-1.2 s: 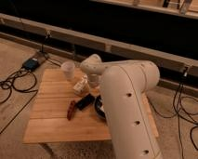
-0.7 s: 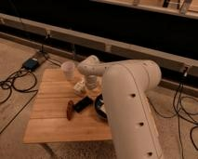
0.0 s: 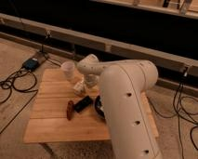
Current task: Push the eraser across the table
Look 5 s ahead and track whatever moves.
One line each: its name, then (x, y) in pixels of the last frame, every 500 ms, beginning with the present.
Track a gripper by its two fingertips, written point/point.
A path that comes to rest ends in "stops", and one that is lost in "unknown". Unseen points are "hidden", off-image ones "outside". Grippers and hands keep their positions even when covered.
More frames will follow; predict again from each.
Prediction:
black rectangular eraser: (83, 104) (83, 104) (83, 105) (83, 107) (82, 109) (82, 109) (81, 110) (81, 110) (81, 110) (82, 112) (83, 116)
robot's right gripper: (88, 96)/(99, 88) (85, 95)/(96, 87) (84, 98)/(95, 90) (84, 101)/(95, 92) (83, 104)/(94, 95) (82, 108)/(93, 99) (79, 111)/(91, 101) (77, 106)/(89, 97) (77, 106)/(89, 97) (78, 108)/(90, 99) (79, 113)/(90, 103)

